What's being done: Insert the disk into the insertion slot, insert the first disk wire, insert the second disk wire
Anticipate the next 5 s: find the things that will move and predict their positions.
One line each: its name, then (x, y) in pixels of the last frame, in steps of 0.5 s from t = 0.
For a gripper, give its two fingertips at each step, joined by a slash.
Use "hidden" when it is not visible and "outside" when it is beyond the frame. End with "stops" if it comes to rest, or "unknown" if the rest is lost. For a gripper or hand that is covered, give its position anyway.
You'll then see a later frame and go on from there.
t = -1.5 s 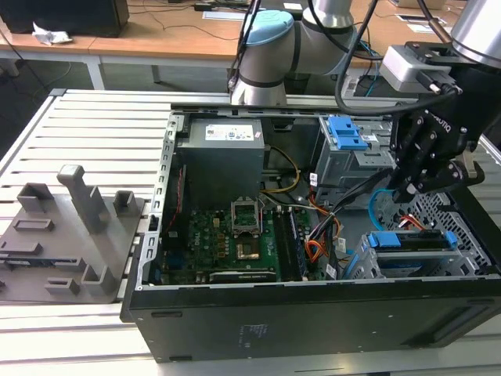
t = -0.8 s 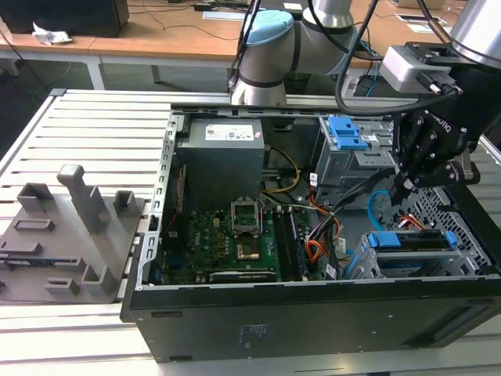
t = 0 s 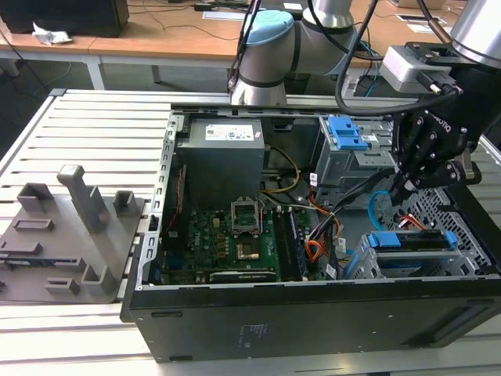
gripper: (396, 193)/(398, 195) (396, 192)/(399, 197) (397, 196)/(400, 200) (395, 195)/(402, 204) (395, 197)/(402, 205) (397, 199)/(400, 203) (400, 204)/(402, 208) stops

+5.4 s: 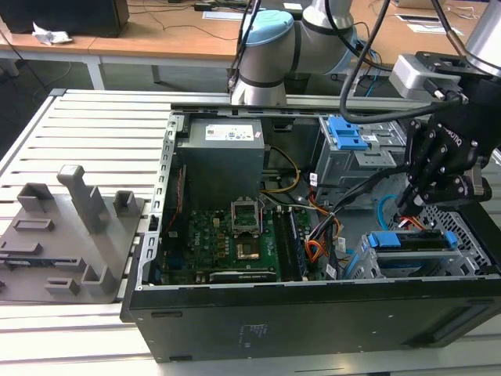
blue SATA cable: (387, 210) (386, 211) (386, 211) (386, 212) (388, 213) (391, 214) (393, 214) stops
gripper: (406, 208)/(408, 211) (405, 211)/(407, 214) (404, 213)/(406, 217) (404, 216)/(406, 220) (409, 221)/(411, 225) (413, 224)/(415, 228) (415, 227)/(417, 231) (416, 229)/(418, 233) (415, 231)/(417, 235) (414, 229)/(418, 238) (419, 222)/(424, 231)

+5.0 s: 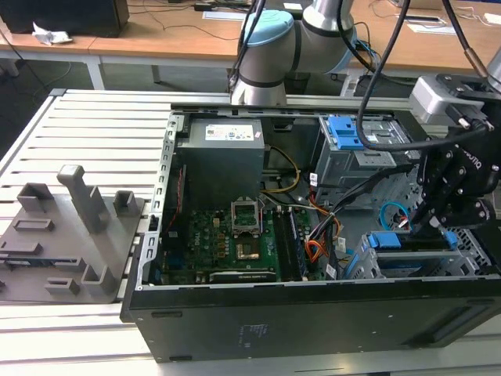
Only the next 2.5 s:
gripper: (419, 222)/(424, 231) (424, 216)/(429, 225) (430, 207)/(436, 216) (430, 207)/(436, 216) (433, 211)/(433, 211) (424, 211)/(424, 211)

